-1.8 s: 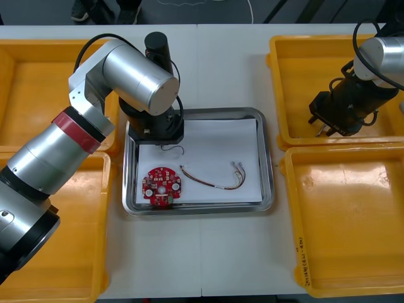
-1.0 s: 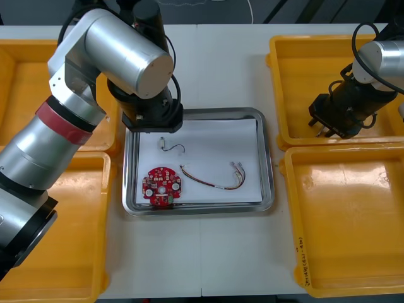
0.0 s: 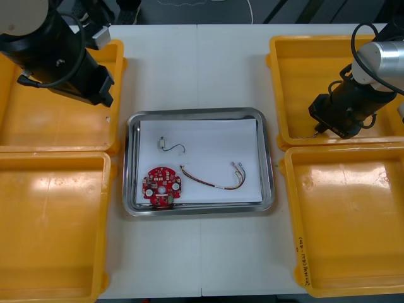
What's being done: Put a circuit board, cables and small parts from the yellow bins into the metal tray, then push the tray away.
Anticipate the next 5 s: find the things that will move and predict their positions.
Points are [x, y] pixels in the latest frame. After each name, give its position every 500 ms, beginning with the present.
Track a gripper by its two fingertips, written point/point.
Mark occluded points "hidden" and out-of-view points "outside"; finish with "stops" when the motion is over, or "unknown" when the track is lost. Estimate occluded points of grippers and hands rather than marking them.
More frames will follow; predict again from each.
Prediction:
twisted black and white cable: [320, 131] [322, 123] [324, 114] [328, 104] [332, 94] [296, 95] [254, 109] [240, 120] [227, 131] [217, 141] [215, 148]
robot's left gripper: [109, 101]/[88, 96] [78, 108]/[64, 98] [74, 114]/[62, 103] [72, 124]/[70, 107] [85, 116]/[80, 102] [94, 122]/[89, 108] [103, 121]/[97, 107] [110, 124]/[105, 110] [110, 127]/[106, 112] [108, 128]/[104, 113] [113, 128]/[109, 113]
robot's right gripper: [316, 133]/[316, 133] [322, 133]/[323, 133] [321, 113]/[321, 113] [333, 111]/[334, 111] [329, 96]/[329, 95] [293, 96]/[293, 96] [251, 109]/[251, 109] [227, 126]/[227, 125] [221, 135]/[221, 134] [218, 141]/[218, 140] [217, 148]/[216, 148]

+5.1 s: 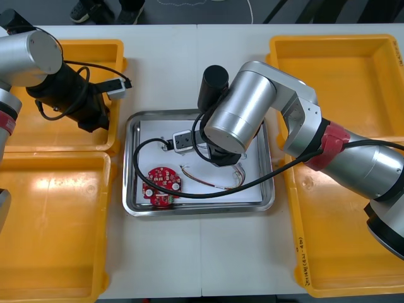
robot's left gripper: [112, 127]/[108, 114] [110, 126]/[107, 114] [106, 120]/[105, 118] [103, 119]/[103, 118] [102, 118]/[102, 118] [74, 119]/[74, 119] [59, 120]/[58, 115] [61, 128]/[57, 113] [89, 125]/[86, 109] [105, 120]/[102, 104] [108, 116]/[104, 99]
robot's right gripper: [216, 149]/[216, 147] [216, 155]/[214, 139] [225, 153]/[223, 137] [233, 144]/[237, 127] [256, 148]/[266, 133] [281, 148]/[296, 139] [310, 157]/[328, 151] [326, 170]/[346, 168] [339, 171]/[360, 171] stops

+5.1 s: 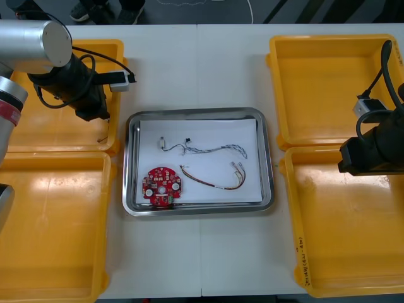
small silver motor with wires: [104, 124] [104, 124] [104, 124] [104, 124] [104, 123] [104, 121] [104, 118] [105, 117] stops
robot's left gripper: [108, 116]/[104, 100] [109, 122]/[106, 106] [105, 131]/[102, 115] [105, 129]/[102, 114] [106, 128]/[102, 112] [106, 127]/[102, 111] [105, 124]/[103, 114] [103, 119]/[103, 119] [104, 119]/[104, 119] [98, 130]/[94, 114] [95, 126]/[92, 110]

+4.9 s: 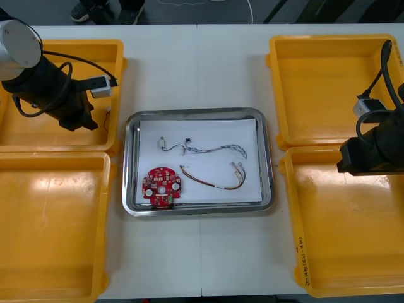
small silver motor with wires: [107, 117] [107, 117] [107, 117] [107, 117] [107, 117] [107, 117] [97, 116] [72, 116] [64, 122] stops
robot's left gripper: [96, 127]/[93, 111] [93, 124]/[88, 108] [103, 123]/[91, 112] [109, 124]/[99, 113] [109, 127]/[99, 117] [104, 123]/[104, 122] [102, 121]/[102, 121] [69, 118]/[69, 117] [55, 122]/[54, 122] [62, 125]/[48, 115] [66, 126]/[53, 115]

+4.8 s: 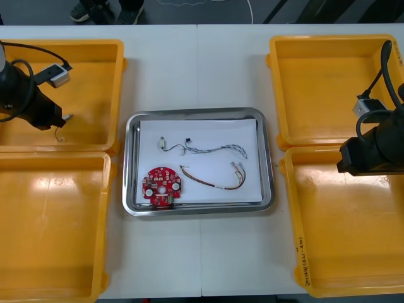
small silver motor with wires: [62, 124] [62, 124] [62, 124] [62, 124] [62, 124] [62, 123] [62, 121] [59, 105] [80, 101] [104, 102] [137, 119]
robot's left gripper: [64, 124]/[50, 113] [65, 122]/[53, 110] [67, 120]/[58, 106] [66, 126]/[57, 113] [69, 127]/[60, 113] [70, 121]/[67, 117] [69, 118]/[67, 115] [63, 100]/[60, 98] [69, 90]/[64, 87] [105, 96]/[100, 96] [138, 114]/[133, 114]

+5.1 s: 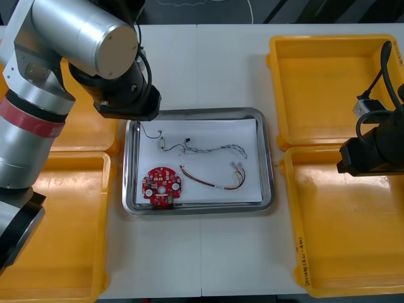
small silver motor with wires: [143, 122] [167, 128] [174, 137] stops
robot's left gripper: [142, 117]/[137, 116] [166, 123]/[161, 124] [172, 132]/[167, 132] [174, 132]/[169, 132] [181, 135]/[161, 135] [175, 131]/[154, 131] [143, 105]/[121, 106] [100, 85]/[77, 89] [55, 97]/[30, 97] [29, 142]/[5, 142] [18, 155]/outside
robot's right gripper: [339, 172]/[362, 171] [339, 172]/[362, 171] [339, 172]/[362, 171] [339, 172]/[362, 171] [339, 172]/[362, 171] [339, 172]/[362, 171] [339, 172]/[362, 171] [339, 172]/[362, 171] [339, 172]/[362, 171] [339, 172]/[362, 172] [334, 179]/[355, 178]

